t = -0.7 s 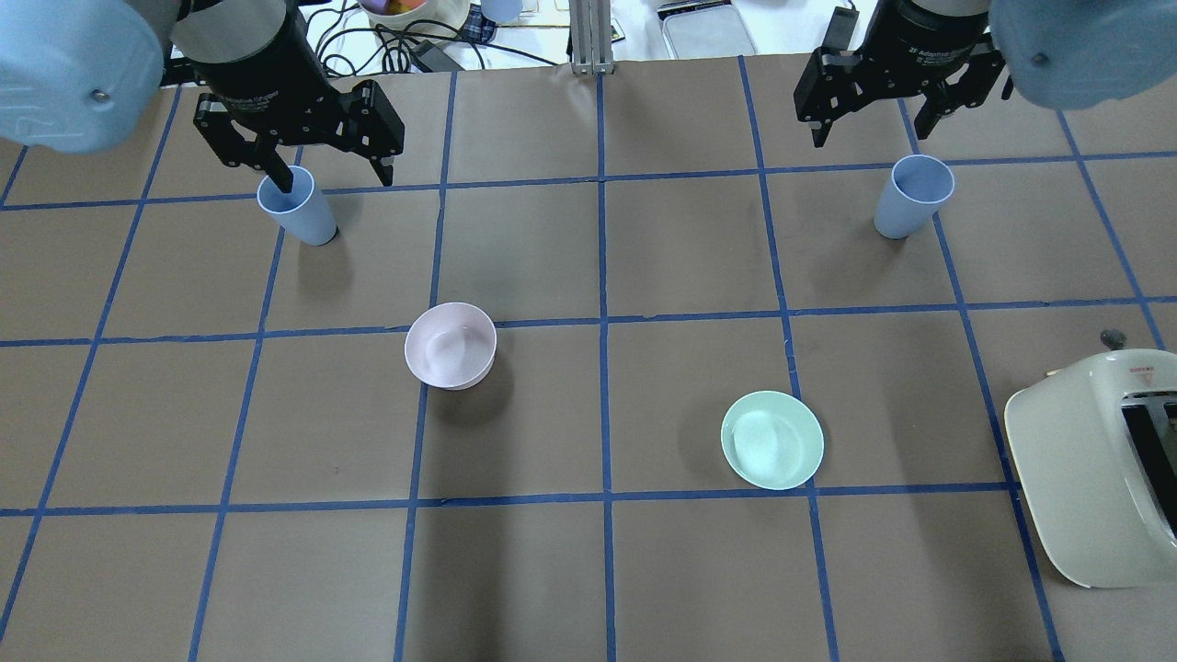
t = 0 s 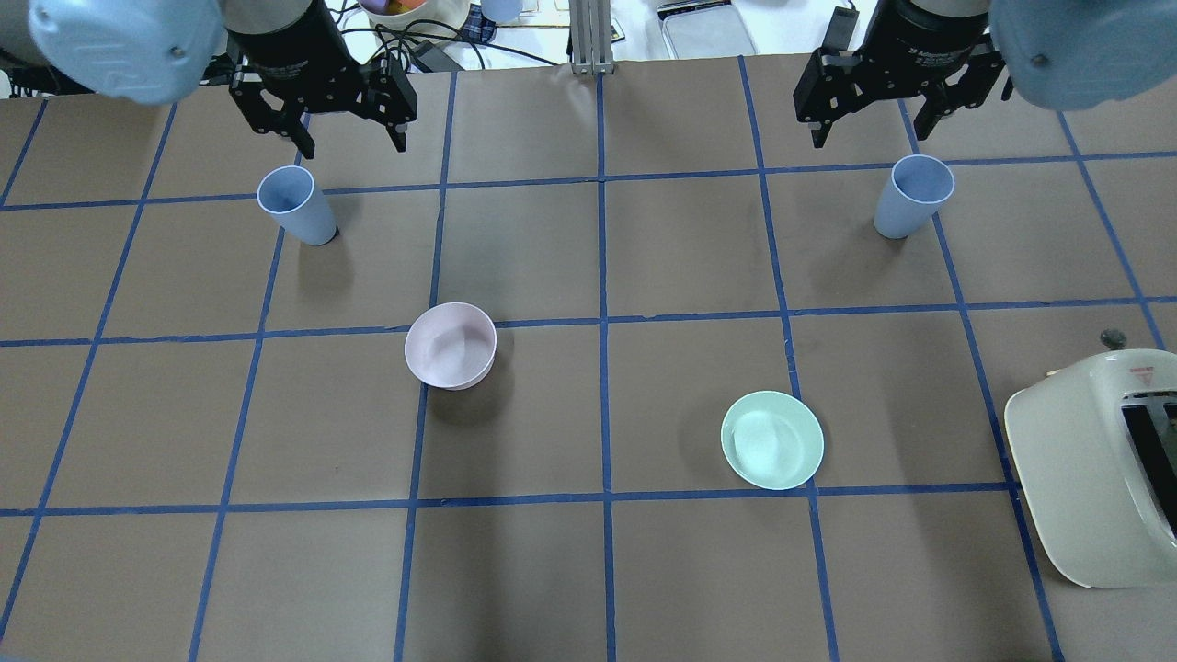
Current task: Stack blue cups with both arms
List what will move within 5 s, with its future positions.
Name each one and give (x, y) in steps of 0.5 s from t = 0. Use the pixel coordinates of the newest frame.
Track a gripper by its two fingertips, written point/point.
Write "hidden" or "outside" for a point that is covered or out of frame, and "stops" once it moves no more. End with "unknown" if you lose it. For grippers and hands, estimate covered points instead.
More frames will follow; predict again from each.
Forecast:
blue cup: (298, 204) (298, 204) (298, 204) (314, 195) (352, 173) (489, 193) (585, 309) (610, 356) (611, 366) stops
blue cup: (912, 195) (912, 195) (912, 195) (912, 195) (912, 195) (912, 195) (912, 195) (912, 195) (901, 190) (864, 174) (826, 158)
robot's left gripper: (314, 153)/(397, 146) (306, 150)/(373, 141) (292, 191)/(351, 184) (311, 205)/(327, 203) (344, 170)/(346, 170) (517, 178)/(520, 178) (637, 299)/(640, 299) (627, 359)/(643, 357) (591, 334)/(660, 326) (532, 267)/(616, 251) (387, 188)/(474, 172)
robot's right gripper: (818, 140)/(912, 134) (818, 142)/(911, 136) (820, 141)/(912, 135) (903, 139)/(990, 139) (921, 124)/(1000, 123) (918, 125)/(989, 125) (932, 152)/(1001, 153) (927, 176)/(981, 177) (940, 183)/(955, 183) (944, 159)/(947, 159) (857, 147)/(861, 147)

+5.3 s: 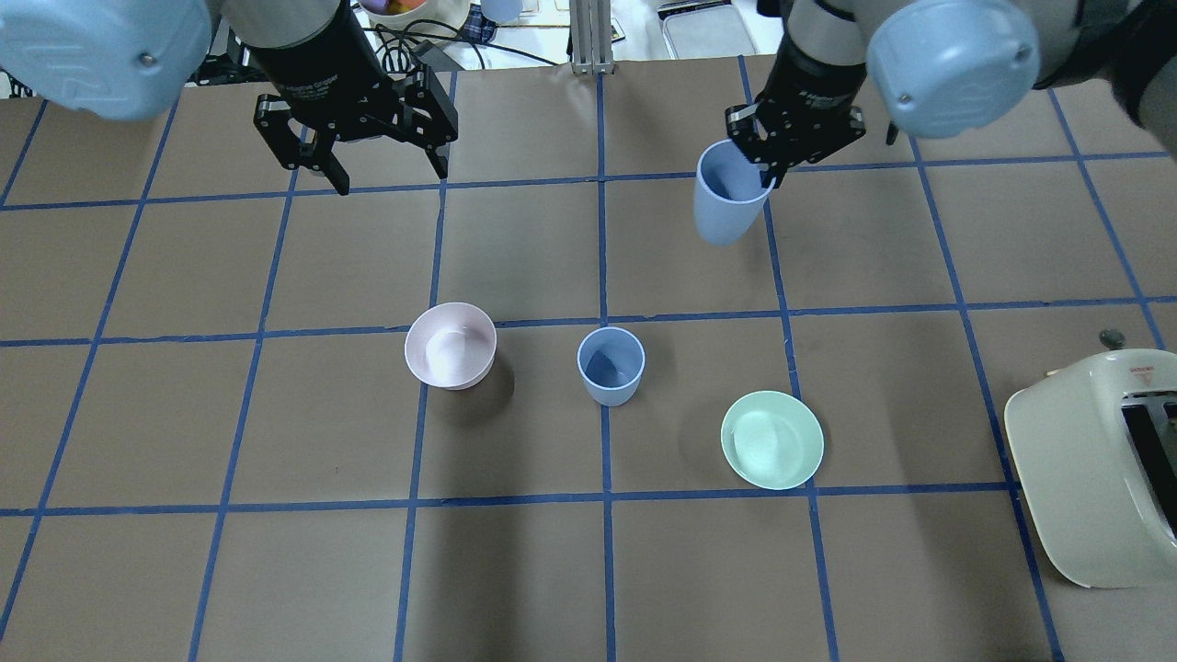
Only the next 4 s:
blue cup: (730, 191) (635, 272) (609, 316) (609, 322) (611, 335) (613, 346) stops
robot's left gripper: (352, 188)/(441, 172) (330, 221)/(420, 207) (319, 221)/(409, 206) stops
robot's right gripper: (770, 181)/(773, 181) (663, 267)/(667, 268) (645, 307)/(648, 308) (643, 314)/(647, 314) (645, 325)/(649, 325) (647, 337)/(651, 337) (629, 316)/(675, 319) (699, 231)/(781, 234) (805, 137)/(899, 134)

